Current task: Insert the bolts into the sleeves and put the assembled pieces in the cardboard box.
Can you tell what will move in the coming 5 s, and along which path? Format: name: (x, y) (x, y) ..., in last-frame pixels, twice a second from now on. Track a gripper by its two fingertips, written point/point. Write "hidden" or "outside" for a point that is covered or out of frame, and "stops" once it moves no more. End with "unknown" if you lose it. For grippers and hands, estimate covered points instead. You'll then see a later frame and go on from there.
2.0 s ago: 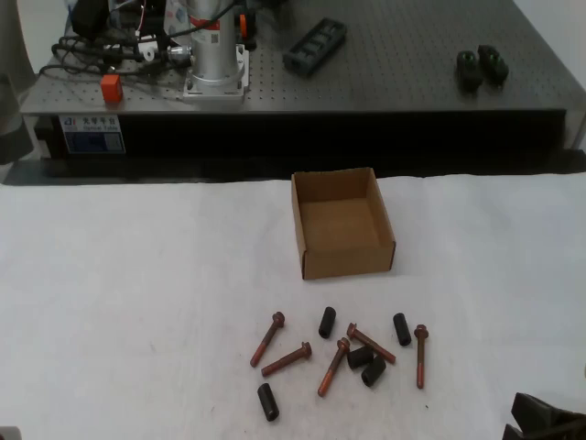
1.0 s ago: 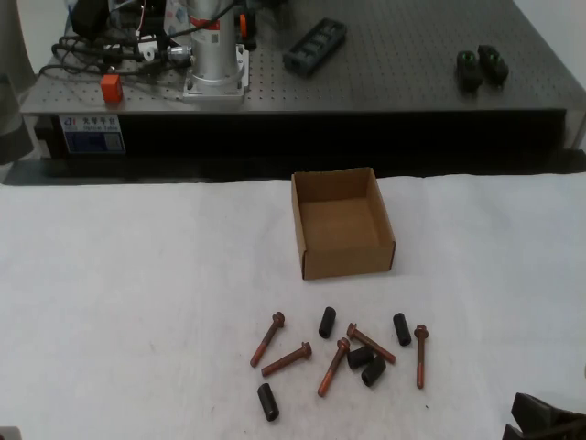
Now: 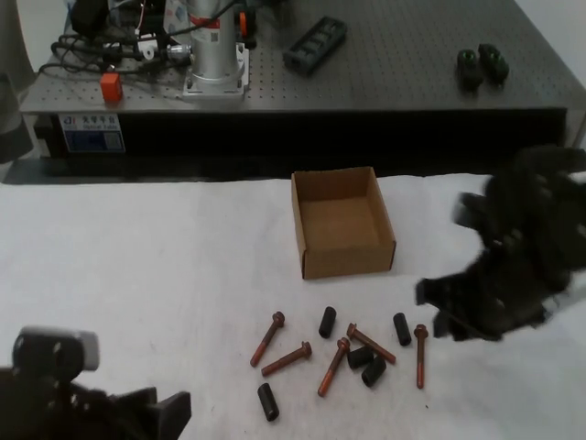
copper bolt: (421, 354) (423, 355) (427, 357) (458, 324) (474, 348) (486, 386) (430, 291) (364, 165) (364, 179) (363, 190) (353, 209)
black sleeve: (327, 322) (327, 322) (327, 322) (327, 322) (326, 322) (326, 323) (322, 303) (355, 258) (350, 252) (345, 254) (340, 252)
left gripper: (153, 390)/(188, 396) (167, 379)/(200, 390) (180, 384)/(212, 398) (236, 354)/(257, 361) (279, 336)/(296, 342) (318, 320)/(335, 328) (317, 306)/(331, 311) (359, 251)/(369, 261) (355, 246)/(364, 256) (350, 248)/(359, 259) (345, 246)/(354, 258)
right gripper: (439, 332)/(461, 335) (422, 354)/(444, 352) (421, 362)/(434, 359) (451, 327)/(466, 324) (467, 350)/(483, 348) (479, 389)/(497, 387) (425, 288)/(435, 280) (355, 169)/(362, 159) (356, 181)/(363, 171) (355, 192)/(362, 182) (361, 205)/(367, 195)

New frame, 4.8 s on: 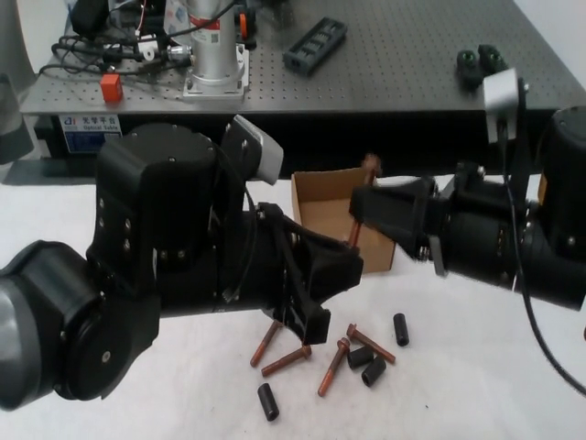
copper bolt: (362, 203) (339, 218) (327, 228) (354, 215) (364, 213) (364, 218) (364, 224) stops
copper bolt: (268, 338) (268, 338) (268, 338) (268, 338) (268, 338) (268, 338) (268, 338) (268, 338) (279, 316) (293, 288) (295, 271)
black sleeve: (344, 261) (334, 239) (330, 218) (355, 206) (364, 205) (364, 213) (364, 220) stops
black sleeve: (401, 330) (401, 330) (401, 330) (401, 330) (401, 330) (401, 331) (401, 331) (415, 322) (421, 309) (425, 295) (401, 327)
left gripper: (349, 256)/(358, 268) (338, 232)/(347, 243) (333, 212)/(342, 220) (350, 205)/(363, 208) (335, 212)/(348, 214) (297, 229)/(311, 233) (260, 247)/(273, 251) (265, 305)/(281, 312) (277, 299)/(292, 305) (290, 276)/(304, 280) (296, 249)/(307, 256)
right gripper: (353, 206)/(360, 196) (372, 204)/(378, 194) (402, 216)/(407, 205) (474, 285)/(480, 273) (479, 319)/(488, 309) (439, 331)/(451, 324) (399, 342)/(414, 338) (411, 334)/(425, 331) (415, 320)/(427, 314) (418, 304)/(426, 294) (393, 342)/(399, 331)

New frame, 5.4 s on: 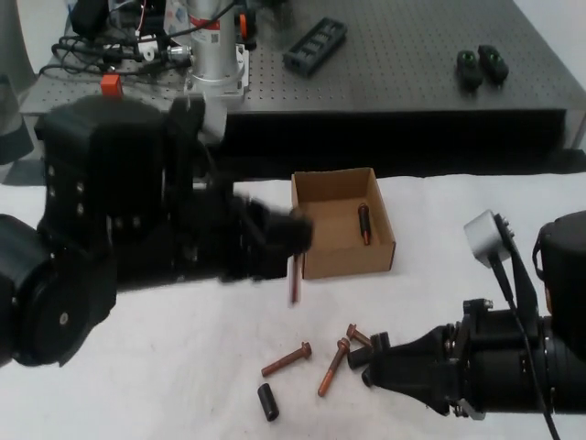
copper bolt: (297, 257) (190, 414) hidden hidden (286, 300) (329, 241) (332, 248) (355, 237) (375, 213) (348, 208) (342, 227)
black sleeve: (382, 352) (387, 379) (387, 379) (393, 402) (382, 408) (336, 336) (336, 315) (355, 259) (374, 198) (348, 203) (342, 225)
left gripper: (300, 227)/(309, 236) (179, 417)/(198, 420) (174, 438)/(197, 438) (211, 387)/(230, 391) (290, 282)/(295, 292) (336, 221)/(341, 229) (339, 229)/(344, 237) (339, 238)/(345, 247) (310, 281)/(321, 295) (255, 349)/(272, 369) (255, 349)/(273, 369)
right gripper: (373, 372)/(378, 361) (379, 400)/(385, 389) (379, 400)/(385, 389) (386, 416)/(391, 409) (376, 417)/(381, 414) (328, 360)/(332, 347) (327, 338)/(332, 327) (345, 280)/(351, 269) (364, 212)/(373, 205) (341, 208)/(358, 205) (338, 228)/(363, 225)

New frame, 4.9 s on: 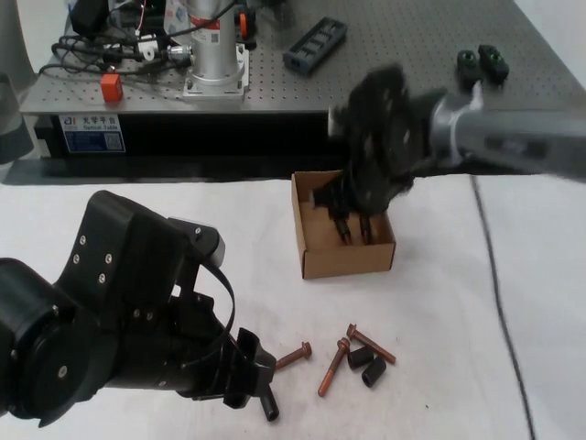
copper bolt: (370, 343) (370, 343) (370, 343) (395, 341) (437, 338) (465, 352) (486, 377) (506, 403) (509, 405) (499, 391) (438, 230)
black sleeve: (360, 357) (360, 357) (363, 364) (368, 374) (373, 386) (376, 392) (376, 395) (376, 398) (377, 398) (379, 394) (389, 330)
black sleeve: (374, 371) (374, 371) (377, 376) (382, 385) (388, 397) (393, 404) (395, 408) (398, 413) stops
left gripper: (255, 349)/(273, 369) (255, 349)/(273, 369) (255, 350)/(272, 370) (260, 370)/(279, 383) (267, 402)/(290, 405) (288, 411)/(313, 413) (319, 404)/(344, 411) (349, 397)/(375, 410) (365, 392)/(387, 407) (370, 388)/(386, 402) (386, 336)/(399, 349)
right gripper: (334, 213)/(361, 209) (354, 289)/(375, 288) (360, 336)/(375, 326) (388, 351)/(401, 339) (429, 344)/(444, 336) (458, 357)/(472, 349) (478, 383)/(492, 374) (497, 409)/(512, 398) (499, 408)/(513, 398) (489, 390)/(501, 380) (429, 229)/(438, 218)

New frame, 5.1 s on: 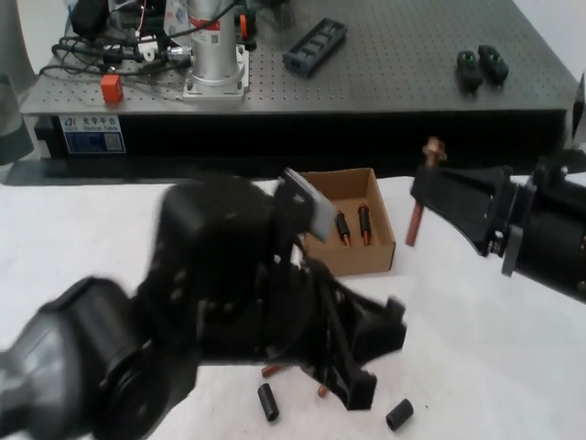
copper bolt: (342, 227) (342, 227) (342, 227) (342, 227) (342, 227) (342, 227) (344, 228) (349, 228) (354, 229) stops
copper bolt: (423, 190) (412, 208) (410, 220) (408, 231) (383, 270) (356, 228) (334, 197) (321, 215) (308, 233) stops
black sleeve: (342, 225) (342, 225) (342, 225) (342, 225) (342, 225) (342, 225) (344, 225) (349, 226) (354, 227) stops
black sleeve: (392, 314) (394, 277) (390, 286) (394, 292) (386, 268) (360, 216) (336, 189) (322, 209) (307, 228) stops
black sleeve: (399, 414) (399, 414) (399, 414) (399, 414) (399, 414) (399, 414) (399, 414) (399, 414) (399, 414) (394, 411) (389, 408)
left gripper: (390, 324)/(402, 336) (395, 290)/(405, 302) (391, 298)/(401, 310) (394, 304)/(404, 316) (387, 274)/(397, 285) (356, 220)/(368, 226) (318, 181)/(332, 183) (276, 171)/(292, 174) (234, 160)/(253, 165) (213, 213)/(230, 217) (192, 265)/(207, 269)
right gripper: (415, 190)/(423, 178) (404, 203)/(412, 192) (401, 216)/(409, 204) (398, 227)/(405, 215) (395, 230)/(402, 217) (428, 238)/(435, 224) (445, 269)/(455, 256) (424, 333)/(441, 324) (403, 397)/(428, 391) (389, 400)/(417, 402) (375, 404)/(405, 413)

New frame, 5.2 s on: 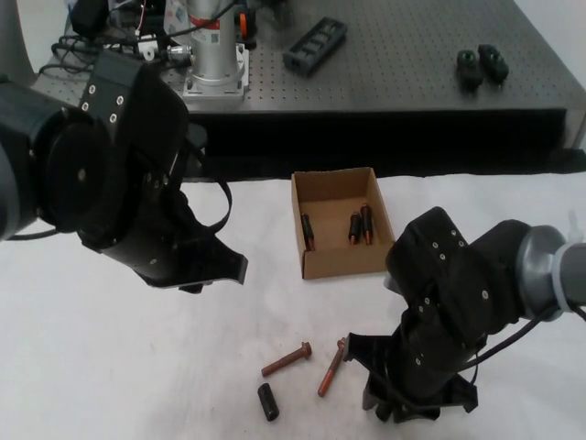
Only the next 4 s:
copper bolt: (287, 359) (287, 359) (287, 359) (287, 360) (292, 351) (322, 236) (343, 173) (344, 169) (347, 169)
black sleeve: (386, 407) (398, 384) (423, 356) (438, 346) (440, 338) (394, 331) (341, 268) (344, 241) (348, 216)
left gripper: (184, 286)/(198, 290) (212, 302)/(225, 306) (256, 332)/(272, 340) (281, 353)/(296, 366) (288, 346)/(301, 358) (324, 219)/(332, 229) (346, 149)/(353, 157) (349, 146)/(354, 153) (351, 146)/(356, 153)
right gripper: (369, 405)/(401, 417) (386, 385)/(410, 390) (413, 359)/(434, 360) (427, 350)/(450, 350) (429, 342)/(451, 341) (384, 341)/(396, 333) (331, 280)/(336, 268) (332, 254)/(338, 242) (336, 229)/(342, 218)

